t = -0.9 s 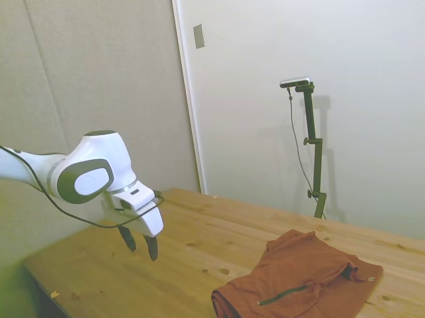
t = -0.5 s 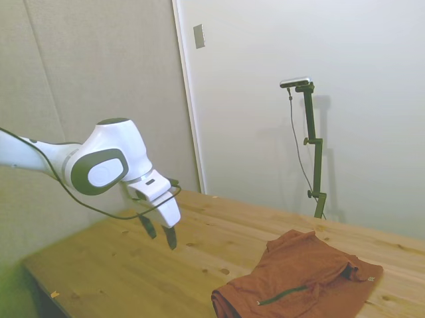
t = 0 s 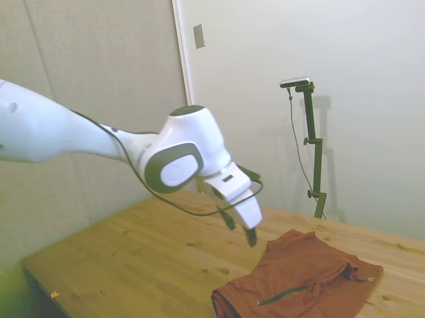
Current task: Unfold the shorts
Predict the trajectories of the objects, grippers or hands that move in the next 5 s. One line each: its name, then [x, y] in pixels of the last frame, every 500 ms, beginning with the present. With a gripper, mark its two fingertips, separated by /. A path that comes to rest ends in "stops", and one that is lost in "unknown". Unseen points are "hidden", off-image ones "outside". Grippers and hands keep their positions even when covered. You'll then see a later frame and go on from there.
rust-brown shorts: [298, 283] [298, 283] [298, 283] [298, 283] [298, 283] [299, 282] [297, 278] [291, 273] [283, 273] stops
gripper: [250, 243]/[232, 228] [335, 258]/[312, 236] [361, 279]/[340, 252] [353, 279]/[335, 253] [347, 271]/[337, 255] [339, 260]/[335, 254] [293, 215]/[293, 215] [240, 205]/[240, 205] [221, 210]/[221, 210] [212, 218]/[212, 218] [204, 215]/[200, 214]

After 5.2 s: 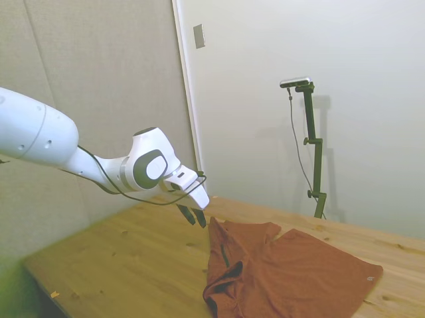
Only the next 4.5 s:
rust-brown shorts: [282, 275] [282, 275] [282, 275] [282, 275] [279, 275] [272, 274] [264, 272] [255, 273] [246, 274] [236, 275]
gripper: [204, 225]/[196, 222] [226, 246]/[207, 239] [262, 262]/[236, 253] [262, 274]/[237, 264] [249, 273]/[232, 265] [232, 259]/[226, 257] [188, 254]/[188, 254] [151, 267]/[151, 267] [144, 266]/[143, 266] [137, 252]/[128, 251]

